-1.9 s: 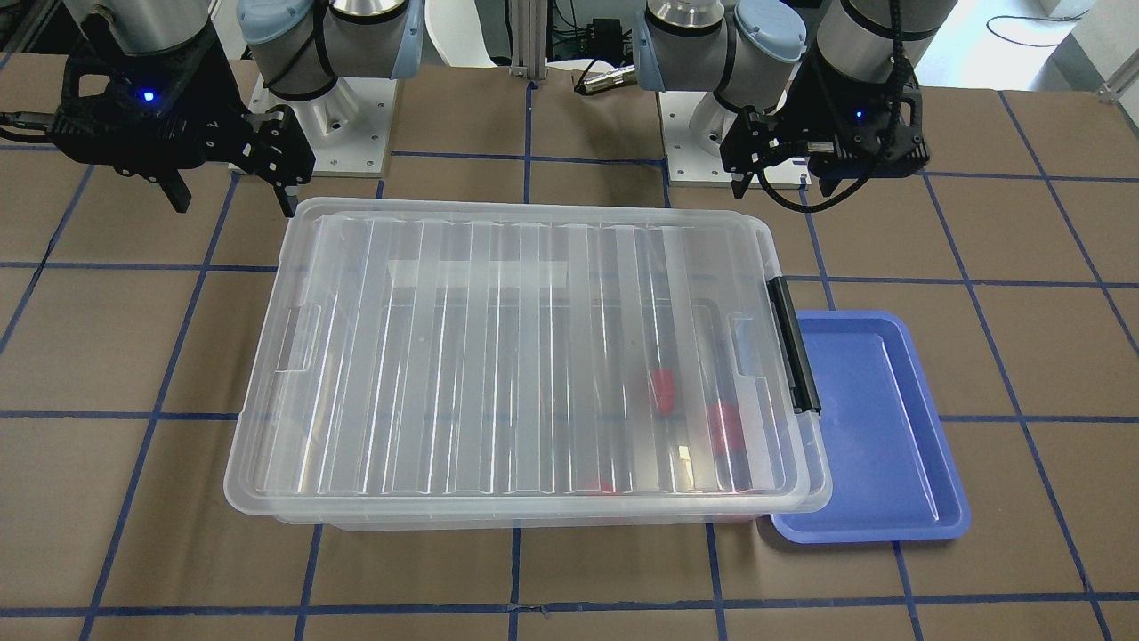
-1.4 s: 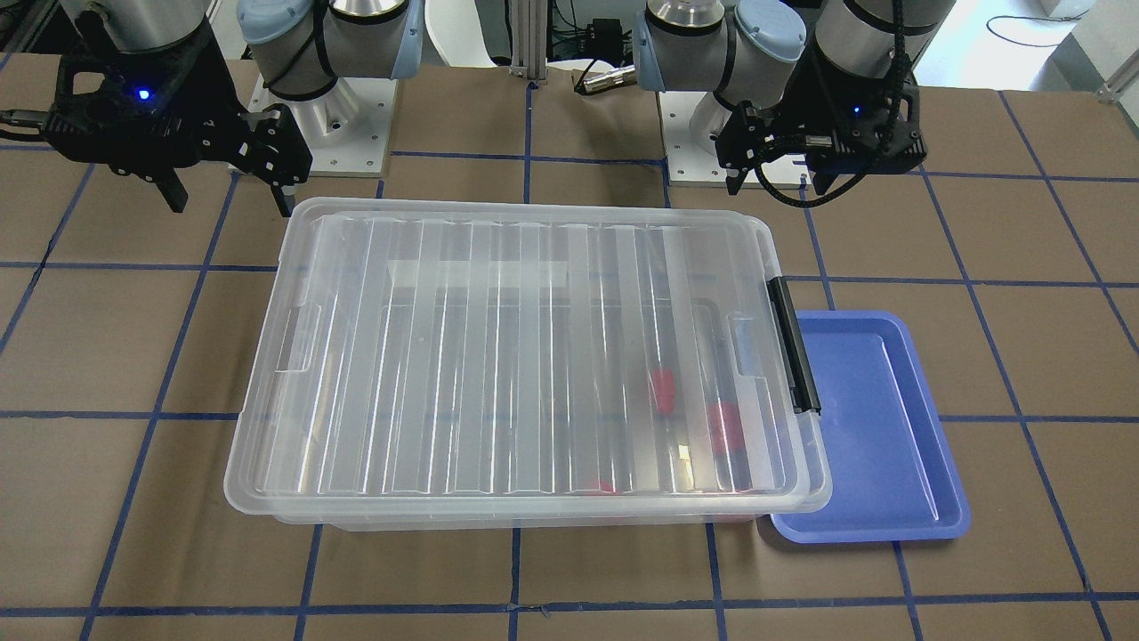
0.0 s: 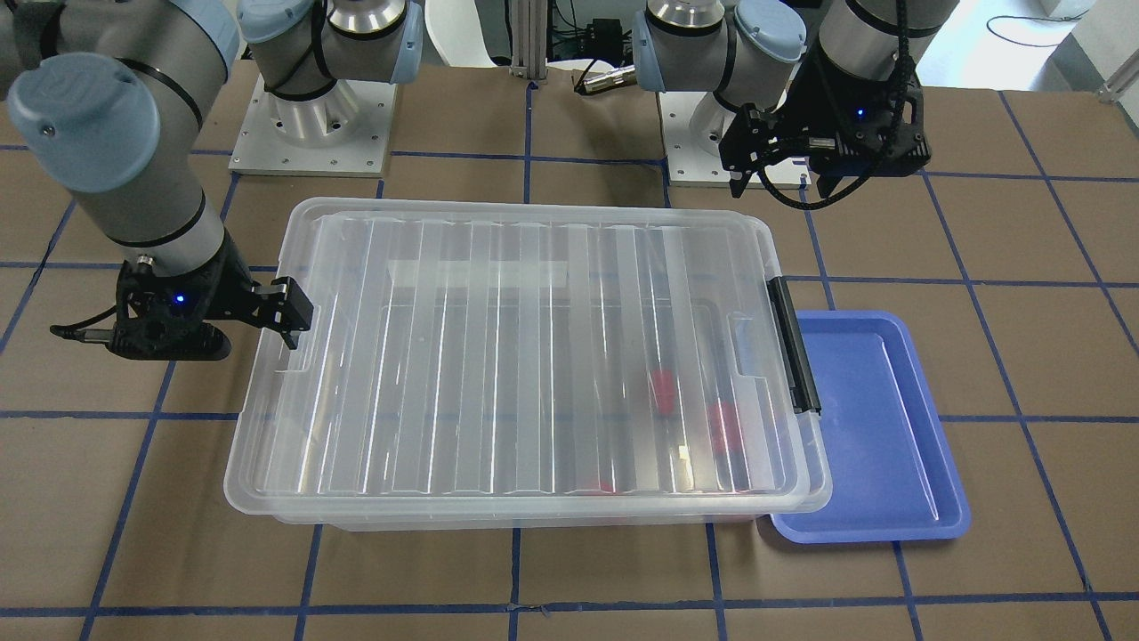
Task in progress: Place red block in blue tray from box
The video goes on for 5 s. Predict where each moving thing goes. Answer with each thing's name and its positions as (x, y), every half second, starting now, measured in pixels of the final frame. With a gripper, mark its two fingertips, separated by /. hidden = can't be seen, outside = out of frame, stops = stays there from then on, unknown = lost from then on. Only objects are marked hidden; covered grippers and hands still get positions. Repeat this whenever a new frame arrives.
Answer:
clear plastic box lid: (525, 351) (525, 351) (511, 350) (470, 350) (432, 349) (416, 349) (398, 348) (379, 346) (359, 345) (352, 345) (347, 344)
robot's left gripper: (816, 193)/(737, 192) (817, 192)/(738, 192) (818, 193)/(739, 193) (818, 193)/(739, 193) (818, 194)/(739, 193) (817, 195)/(738, 194) (817, 208)/(737, 207) (817, 232)/(738, 233) (794, 282)/(719, 282) (757, 311)/(694, 310) (730, 332)/(675, 331)
robot's right gripper: (292, 344)/(210, 343) (293, 362)/(212, 362) (269, 365)/(187, 365) (223, 366)/(141, 366) (182, 363)/(98, 362) (156, 361)/(72, 358) (136, 359)/(52, 354) (115, 357)/(31, 351) (99, 354)/(14, 348) (89, 352)/(5, 346) (85, 350)/(1, 343)

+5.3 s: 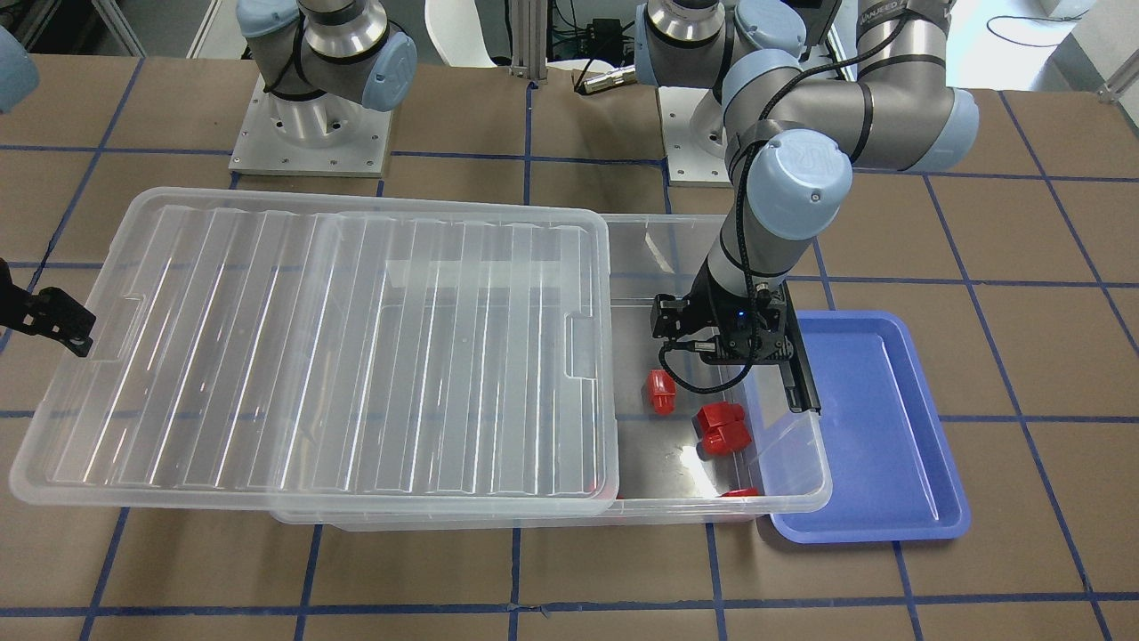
small red block: (662, 390) (662, 390) (662, 390) (662, 390) (662, 390) (671, 391) (682, 392) (747, 376) (817, 359) (874, 380) (901, 402)
robot's left gripper: (721, 343)/(668, 343) (705, 356)/(655, 356) (695, 367)/(646, 369) (688, 371)/(642, 375) (684, 377)/(640, 382) (672, 384)/(651, 386) (687, 386)/(663, 388) (717, 352)/(691, 355) (816, 340)/(789, 343) (929, 351)/(903, 351) (903, 393)/(879, 392)
robot's right gripper: (83, 349)/outside (76, 349)/outside (32, 321)/outside (17, 221)/outside (149, 213)/(50, 200) (277, 221)/(181, 209) (283, 240)/(185, 228) stops

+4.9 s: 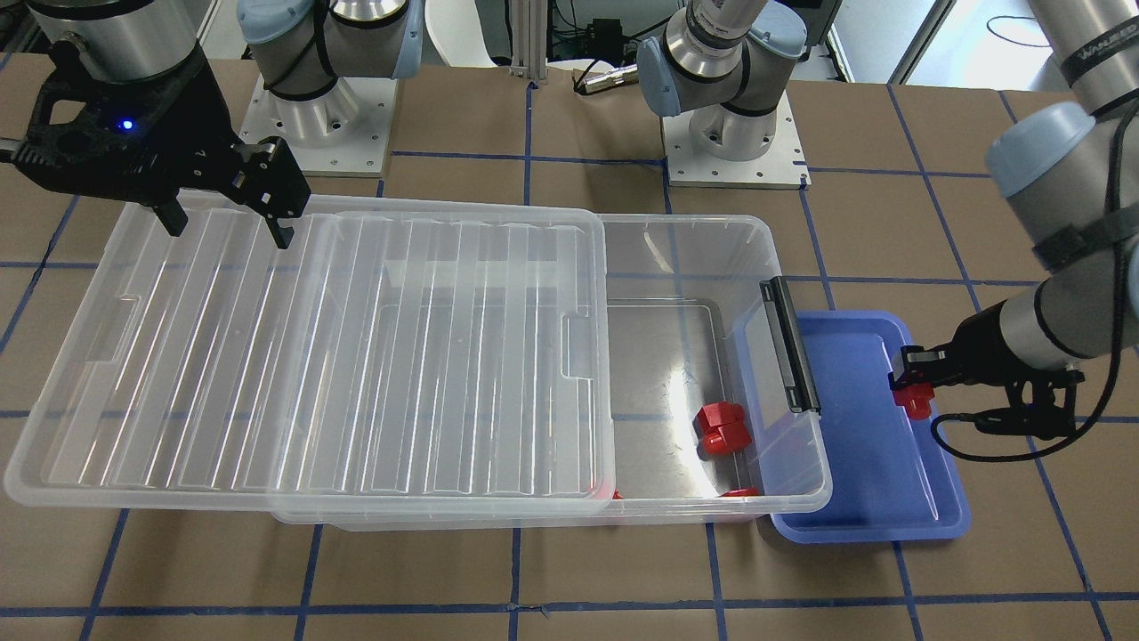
clear plastic box lid: (340, 344) (340, 344) (340, 344) (340, 344) (340, 344) (340, 344) (349, 344) (400, 348) (450, 351) (497, 354) (516, 354)
small red block: (913, 397) (873, 413) (860, 415) (850, 416) stops
robot's left gripper: (916, 381)/(892, 380) (874, 402)/(852, 401) (858, 405)/(838, 404) (858, 405)/(834, 404) (896, 404)/(839, 403) (957, 360)/(887, 361) (947, 272)/(860, 269) (888, 224)/(799, 222) (831, 208)/(744, 201) stops
robot's right gripper: (282, 242)/(185, 230) (259, 246)/(160, 236) (130, 252)/(28, 247) (26, 266)/outside (39, 321)/outside (57, 319)/outside (76, 319)/outside (117, 326)/(38, 329) (180, 338)/(102, 337) (230, 340)/(152, 339) (252, 341)/(174, 341)

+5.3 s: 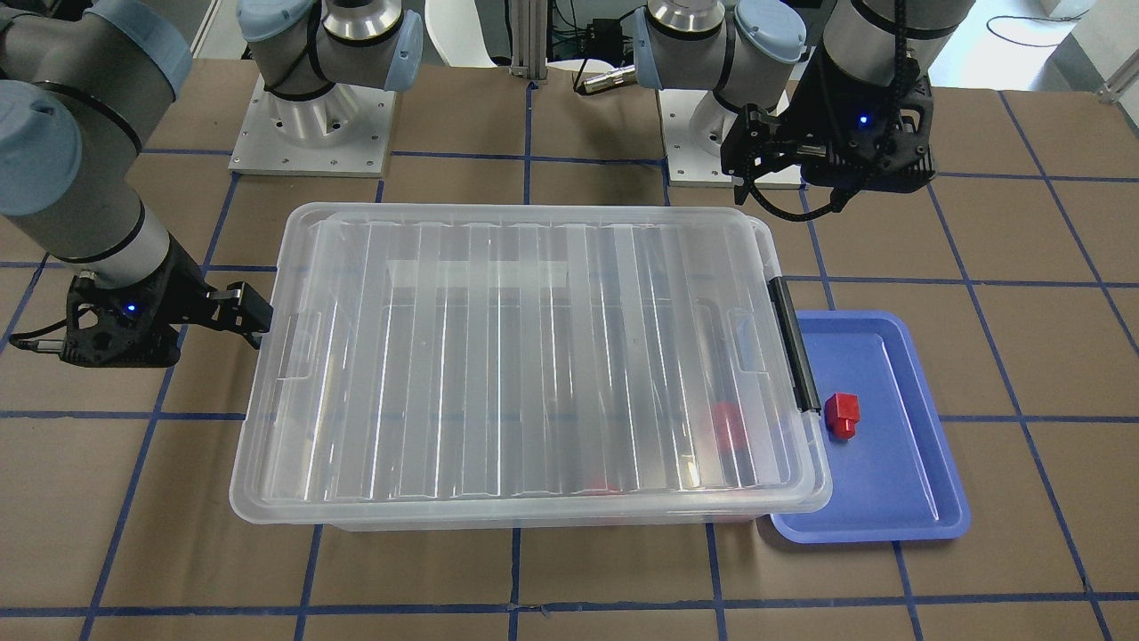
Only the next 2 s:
robot's right gripper: (257, 341)/(178, 342) (213, 329)/(124, 329) (199, 220)/(98, 219) (292, 210)/(196, 205) (303, 218)/(205, 212)

